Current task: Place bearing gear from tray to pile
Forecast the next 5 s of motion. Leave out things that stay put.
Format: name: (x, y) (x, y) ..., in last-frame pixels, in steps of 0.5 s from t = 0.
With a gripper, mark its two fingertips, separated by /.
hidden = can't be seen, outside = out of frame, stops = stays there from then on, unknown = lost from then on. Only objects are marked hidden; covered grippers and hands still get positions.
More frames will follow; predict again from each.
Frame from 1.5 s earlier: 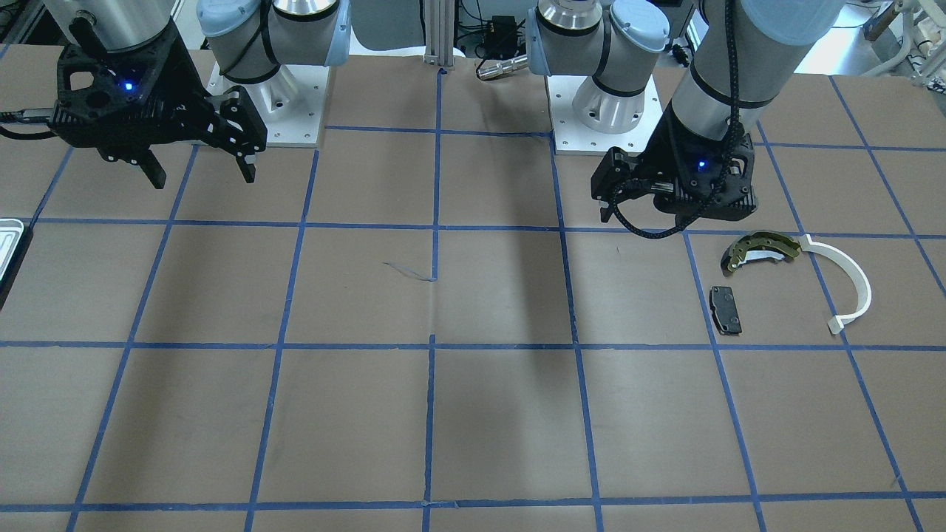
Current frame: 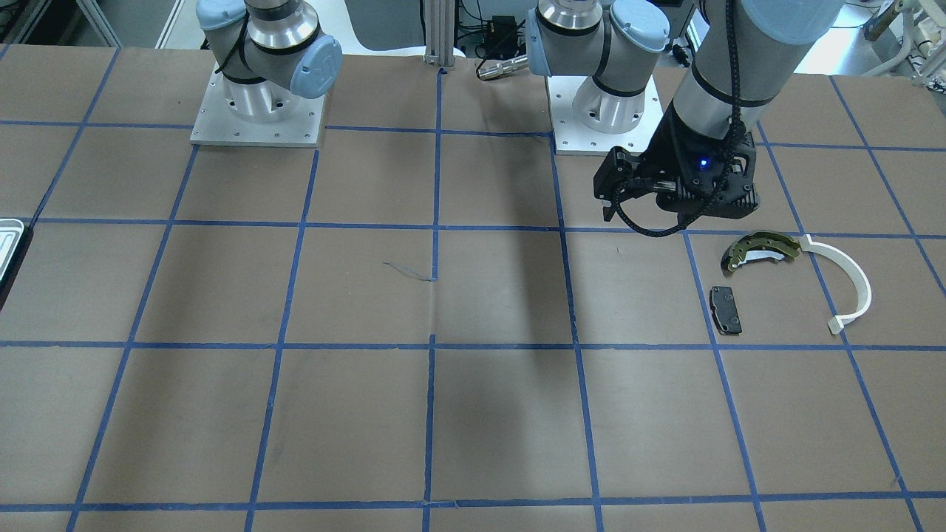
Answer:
robot's right gripper: outside outside outside outside outside outside outside outside outside (205, 352)/(188, 353) (408, 307)/(393, 307)

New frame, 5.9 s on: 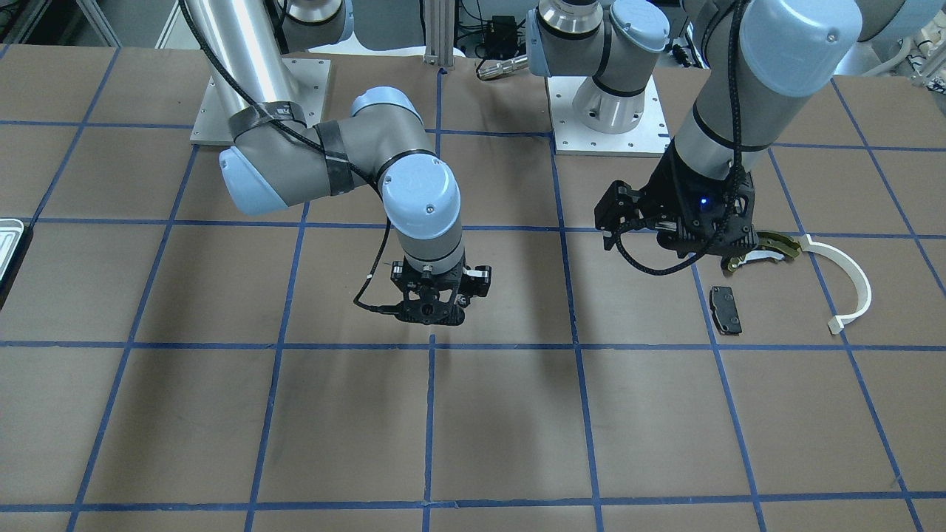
robot's left gripper: (674, 254)/(608, 247) (620, 281)/(557, 276) (529, 298)/(472, 290) (499, 299)/(448, 292) (486, 302)/(440, 295) (471, 304)/(449, 301) (468, 304)/(454, 302) (488, 314)/(475, 313) (623, 333)/(608, 331) (746, 325)/(731, 323) (790, 311)/(777, 309)
robot's right gripper: (460, 298)/(428, 296) (317, 335)/(260, 332) (117, 319)/(48, 331) outside outside outside outside outside outside outside (156, 304)/(148, 309)

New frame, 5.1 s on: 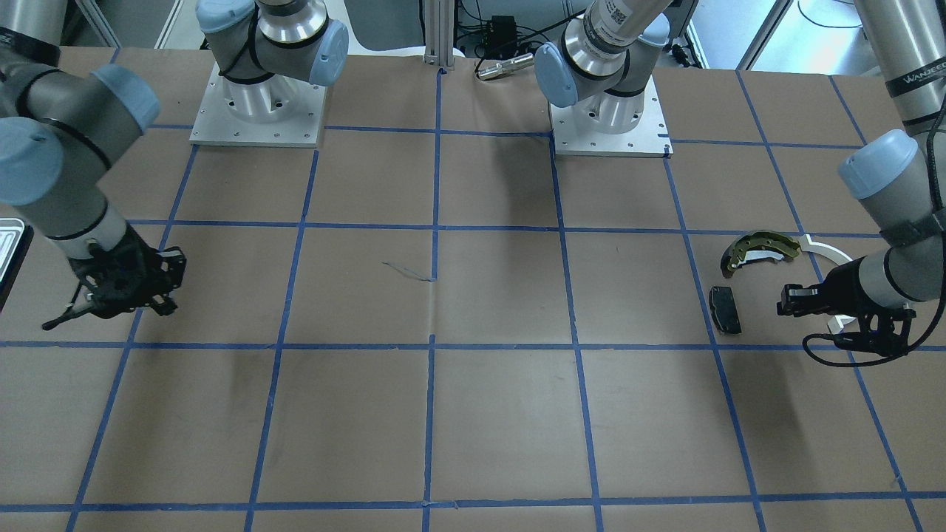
robot's left gripper: (790, 311)/(777, 310) (773, 315)/(761, 314) (770, 306)/(758, 306) (785, 309)/(747, 306) (764, 322)/(712, 317) (691, 317)/(633, 313) (576, 308)/(519, 302) (519, 295)/(467, 287) (513, 308)/(463, 301) (506, 310)/(470, 305) (508, 312)/(472, 308)
robot's right gripper: (173, 305)/(165, 310) (324, 303)/(315, 306) (449, 304)/(442, 306) (489, 299)/(464, 303) (426, 301)/(366, 308) (298, 250)/(224, 258) (259, 220)/(179, 225) (246, 193)/(167, 194) (246, 188)/(169, 184) (260, 191)/(185, 187) (263, 196)/(187, 193)

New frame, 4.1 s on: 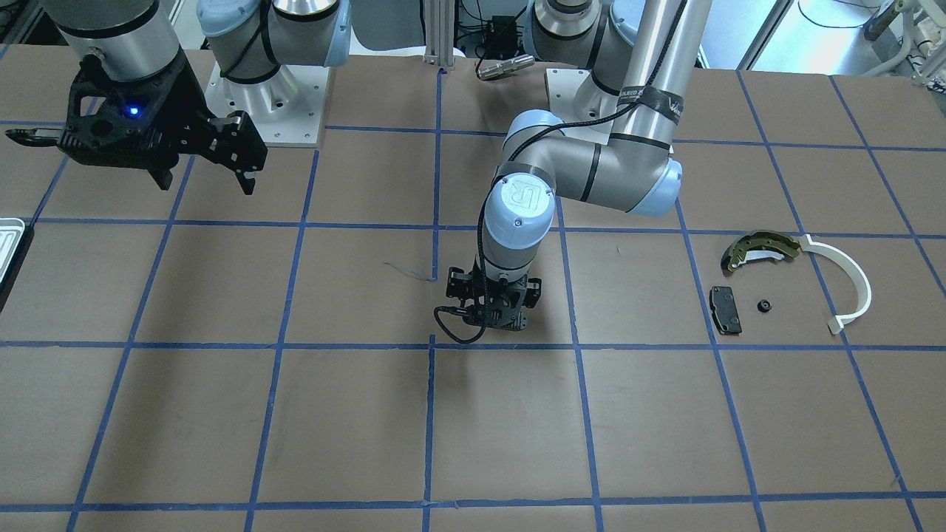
robot's left gripper: (512, 309)/(463, 302) (507, 311)/(471, 306) (507, 313)/(473, 308) (496, 314)/(484, 312) (534, 323)/(521, 323) (653, 332)/(639, 331) (776, 314)/(762, 314) (818, 294)/(806, 295) (800, 295)/(788, 296) (791, 300)/(780, 300) (788, 301)/(776, 301)

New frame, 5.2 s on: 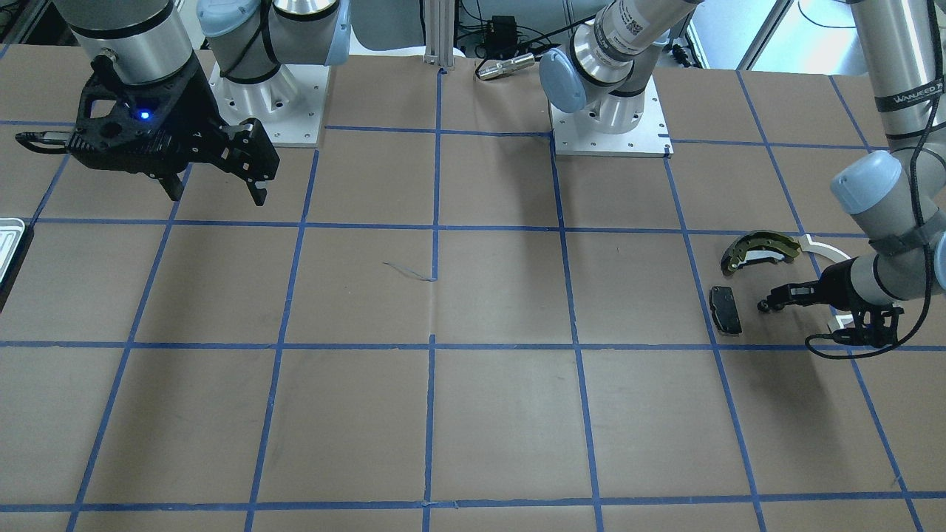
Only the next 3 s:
robot's left gripper: (797, 300)/(771, 302) (829, 301)/(780, 302) (795, 295)/(740, 298) (732, 269)/(669, 270) (684, 240)/(620, 239) (635, 224)/(570, 218) (644, 213)/(578, 208)

